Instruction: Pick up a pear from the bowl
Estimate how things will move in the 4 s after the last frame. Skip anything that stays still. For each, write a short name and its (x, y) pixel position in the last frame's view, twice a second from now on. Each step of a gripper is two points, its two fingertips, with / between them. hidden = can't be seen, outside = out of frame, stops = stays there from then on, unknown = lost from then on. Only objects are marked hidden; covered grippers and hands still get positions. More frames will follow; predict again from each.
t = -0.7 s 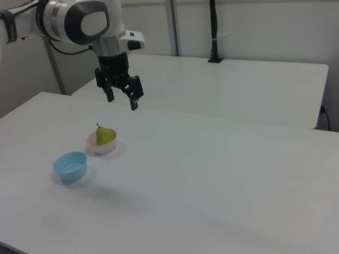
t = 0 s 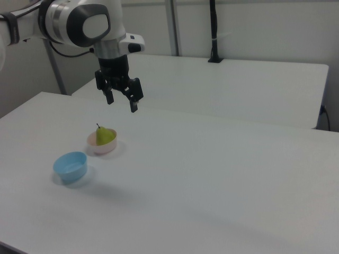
green pear: (105, 137) (105, 137) (105, 137) (105, 137) (105, 137) (109, 126) (120, 118) (137, 135) (153, 151)
gripper: (134, 110)/(113, 103) (114, 113)/(92, 109) (111, 131)/(92, 128) (110, 140)/(91, 138) (111, 140)/(98, 139) (112, 130)/(99, 129) (134, 118)/(121, 116) (164, 147)/(150, 144) (164, 154)/(148, 151)

